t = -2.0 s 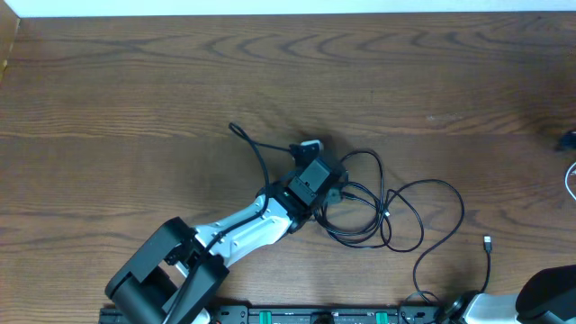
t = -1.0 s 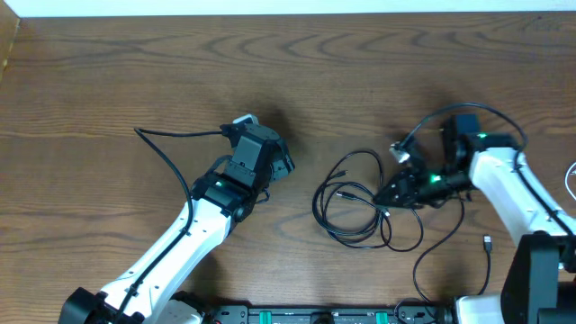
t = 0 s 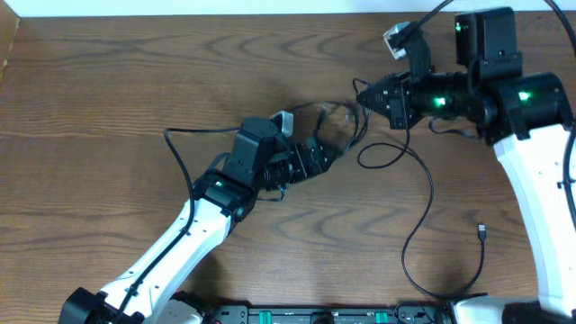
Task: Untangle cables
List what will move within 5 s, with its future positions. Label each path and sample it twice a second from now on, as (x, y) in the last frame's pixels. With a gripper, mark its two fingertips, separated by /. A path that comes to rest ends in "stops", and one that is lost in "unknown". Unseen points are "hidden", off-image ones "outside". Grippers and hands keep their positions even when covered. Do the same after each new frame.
long black cable with silver plug: (392, 176) (384, 198) (386, 200) (388, 200) (389, 201) (383, 202) (387, 187) (383, 202) (380, 201) (378, 200) (364, 194)
short black cable: (337, 126) (332, 180) (343, 191) (349, 191) (349, 192) (335, 191) (333, 148) (335, 180) (333, 182) (332, 184) (340, 168)
robot's left gripper: (307, 164)/(338, 152) (321, 152)/(336, 120) (311, 153)/(345, 148) (331, 154)/(368, 161) (347, 137)/(381, 146) (359, 143)/(361, 144) (342, 110)/(344, 110) (356, 141)/(358, 142) (357, 143)/(359, 144) (340, 127)/(342, 128) (277, 93)/(279, 93)
robot's right gripper: (360, 99)/(360, 99) (368, 114)/(368, 114) (376, 113)/(376, 113) (381, 113)/(381, 113) (380, 118)/(380, 118) (378, 129)/(378, 129) (408, 126)/(431, 128) (374, 105)/(407, 113) (359, 113)/(389, 124) (378, 131)/(378, 131) (437, 143)/(437, 143)

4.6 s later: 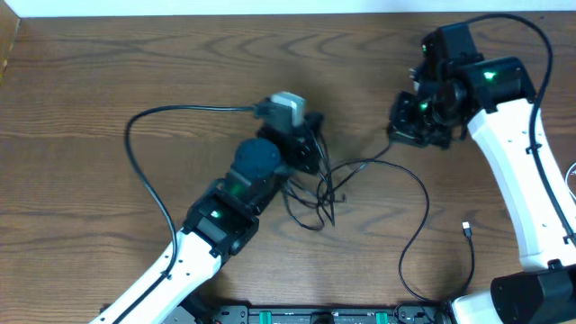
long black cable with silver plug: (378, 200) (360, 192) (345, 193) (343, 194) (347, 190) (347, 188) (352, 179) (353, 181) (349, 198) (346, 206) (342, 208)
short black cable: (331, 184) (342, 163) (309, 162) (312, 170) (352, 175) (354, 171) (363, 162) (367, 157) stops
robot's left gripper: (321, 113)/(323, 114) (260, 89)/(262, 88) (213, 82)/(215, 81) (283, 57)/(285, 57) (298, 57)/(299, 58) (297, 56)/(298, 57) (278, 52)/(279, 52) (263, 77)/(264, 77) (258, 128)/(260, 127) (247, 154)/(254, 150) (236, 159)/(259, 144)
robot's right gripper: (392, 137)/(392, 137) (463, 147)/(463, 147) (557, 162)/(557, 162) (428, 127)/(453, 139) (356, 152)/(373, 152) (317, 140)/(329, 138) (444, 148)/(444, 148) (455, 142)/(455, 142) (360, 165)/(360, 165) (327, 219)/(329, 218) (305, 230)/(309, 222)

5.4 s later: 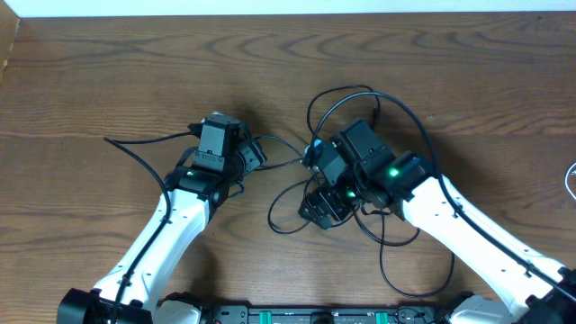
long black cable with silver plug: (344, 207) (344, 205) (380, 159) (414, 120) (427, 112) (411, 116) (396, 156) (380, 196) (366, 222) (358, 225) (353, 221)
robot's left gripper: (236, 159)/(259, 144) (236, 159)/(259, 144) (231, 164)/(263, 144) (232, 170)/(265, 149) (320, 156)/(355, 167) (354, 141)/(393, 158) (337, 151)/(375, 164) (298, 160)/(337, 169) (257, 166)/(297, 169) stops
robot's right gripper: (301, 212)/(329, 186) (312, 203)/(312, 203) (358, 81)/(358, 81) (460, 25)/(460, 25) (475, 6)/(475, 6) (455, 33)/(455, 33) (454, 147)/(454, 147) (410, 216)/(410, 216) (369, 242)/(369, 242) (344, 250)/(366, 246) (348, 245)/(348, 245)

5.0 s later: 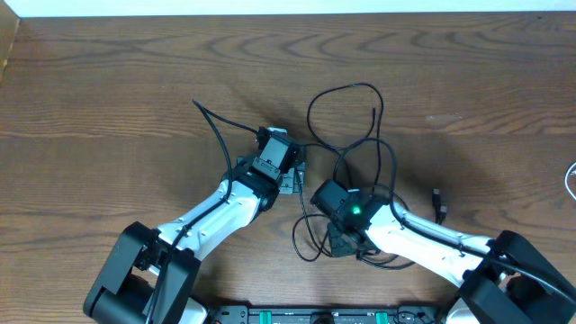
long black cable with silver plug: (353, 221) (371, 193) (383, 160) (377, 166) (371, 178) (368, 183) (367, 184) (365, 183) (362, 178) (393, 122) (419, 97)
robot's right gripper: (348, 245)/(348, 245) (382, 188)/(382, 188) (409, 114)/(409, 114) (409, 145)/(409, 145) (383, 148)/(383, 148) (377, 165)/(377, 165) (374, 170)/(374, 170) (368, 173)/(376, 173) (360, 166)/(360, 166) (412, 41)/(412, 41) outside

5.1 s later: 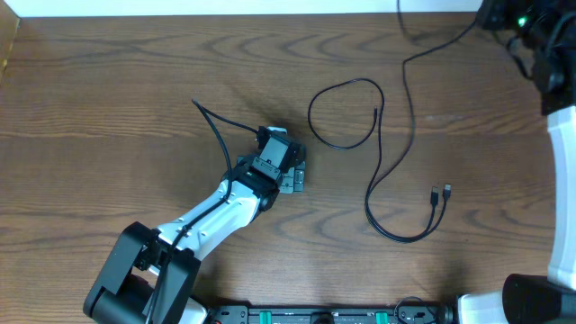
long black cable with silver plug: (423, 95) (442, 91) (450, 87) (451, 86) (452, 86) (452, 88) (450, 93) (427, 113) (394, 129) (373, 128) (364, 131)
robot's left gripper: (255, 166)/(295, 170) (289, 158)/(327, 164) (364, 187)/(392, 209) (376, 184)/(412, 203) (385, 189)/(419, 201) (397, 194)/(428, 206) (417, 202)/(419, 202) (381, 147)/(382, 147) (361, 111)/(362, 110) (344, 99)/(344, 97) (338, 95)/(338, 94)
robot's right gripper: outside outside outside outside outside outside outside (475, 94)/(475, 94) (406, 127)/(406, 127) (368, 137)/(368, 137) (346, 140)/(346, 140)

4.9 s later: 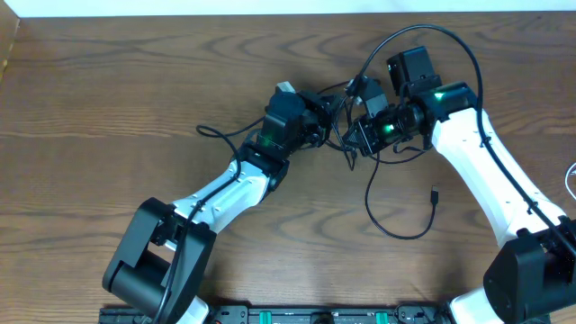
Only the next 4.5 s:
long black cable with silver plug: (364, 131) (360, 131) (358, 140) (357, 132) (362, 120) (417, 75) (468, 36) hidden hidden hidden
robot's left gripper: (340, 96)/(340, 95) (326, 94)/(327, 92) (327, 94)/(327, 92) (328, 94)/(328, 93) (329, 103)/(329, 86) (323, 127)/(338, 97) (312, 154)/(333, 125) stops
robot's right gripper: (346, 139)/(346, 139) (339, 146)/(342, 144) (329, 146)/(335, 141) (335, 133)/(335, 133) (339, 130)/(339, 130) (411, 71)/(411, 71) (541, 21)/(541, 21) (568, 12)/(568, 12) (551, 49)/(551, 49) outside

